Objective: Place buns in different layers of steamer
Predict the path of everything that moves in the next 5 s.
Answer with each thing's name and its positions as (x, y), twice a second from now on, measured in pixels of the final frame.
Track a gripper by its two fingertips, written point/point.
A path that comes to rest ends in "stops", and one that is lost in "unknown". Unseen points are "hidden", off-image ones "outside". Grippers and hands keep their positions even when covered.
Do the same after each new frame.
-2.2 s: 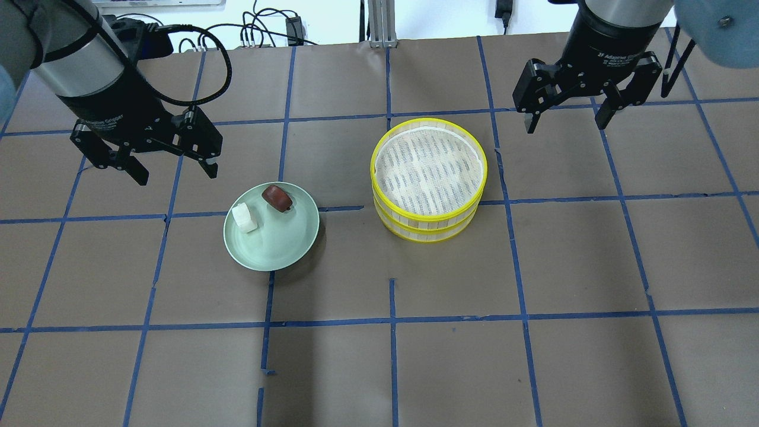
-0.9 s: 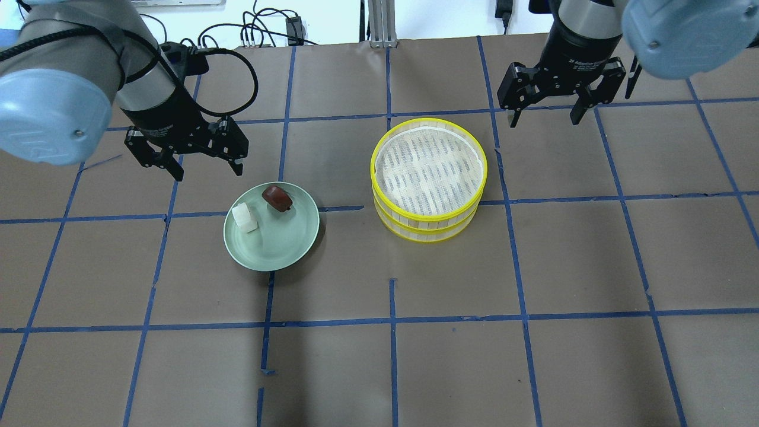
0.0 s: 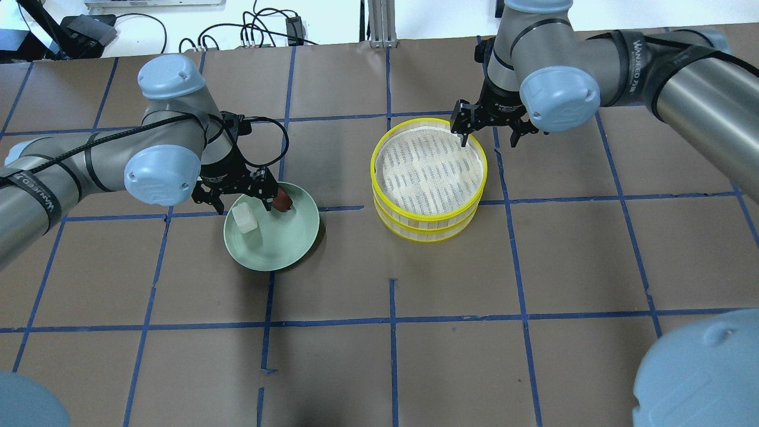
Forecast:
white bun: (244, 217) (244, 217) (244, 216) (243, 215) (240, 209) (262, 181) (345, 159) (397, 157) (396, 174) stops
yellow-rimmed steamer layer: (428, 173) (428, 173) (432, 166) (436, 158) (446, 148) (503, 139) (557, 145) (569, 152) (569, 153) (541, 149) (509, 144)
robot's left gripper: (224, 212)/(267, 209) (218, 216)/(261, 215) (222, 215)/(261, 215) (235, 218)/(251, 218) (237, 203)/(240, 203) (253, 173)/(257, 172) (344, 152)/(347, 151) (397, 155)/(401, 152) (384, 164)/(414, 141) (365, 160)/(404, 139) (288, 157)/(330, 148)
robot's right gripper: (464, 144)/(510, 145) (463, 160)/(505, 161) (478, 167)/(487, 167) (484, 161)/(488, 161) (503, 144)/(507, 144) (574, 128)/(579, 127) (617, 132)/(622, 131) (622, 137)/(626, 136) (622, 138)/(626, 137) (618, 138)/(622, 137) (564, 135)/(569, 135)

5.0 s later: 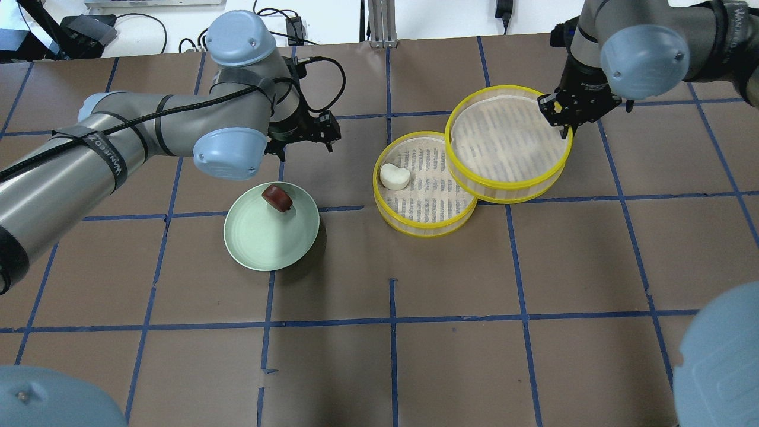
brown bun: (277, 198) (277, 198) (277, 198) (277, 198) (276, 199) (269, 175) (282, 158) (335, 146) (382, 146) (414, 142) (423, 132)
yellow-rimmed steamer layer: (509, 144) (445, 151) (433, 164) (427, 164) stops
robot's left gripper: (287, 158)/(330, 149) (273, 185)/(314, 178) (257, 189)/(298, 189) (254, 196)/(295, 195) (265, 201)/(285, 200) (264, 174)/(271, 174) (277, 156)/(284, 155) (329, 147)/(335, 143) (385, 145)/(392, 139) (377, 144)/(411, 113) (294, 129)/(340, 115)
robot's right gripper: (563, 135)/(567, 135) (497, 151)/(502, 151) (488, 164)/(492, 164) (481, 166)/(486, 166) (477, 168)/(482, 168) (481, 169)/(485, 170) (480, 172)/(489, 173) (481, 149)/(526, 151) (522, 113)/(580, 112) stops

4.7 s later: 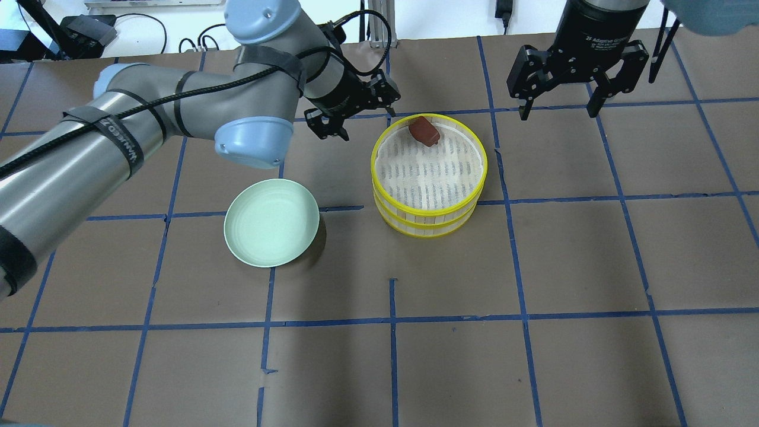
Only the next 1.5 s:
robot's left gripper: (349, 136)/(391, 113) (245, 136)/(295, 124) (200, 164)/(259, 153) (184, 171)/(245, 164)

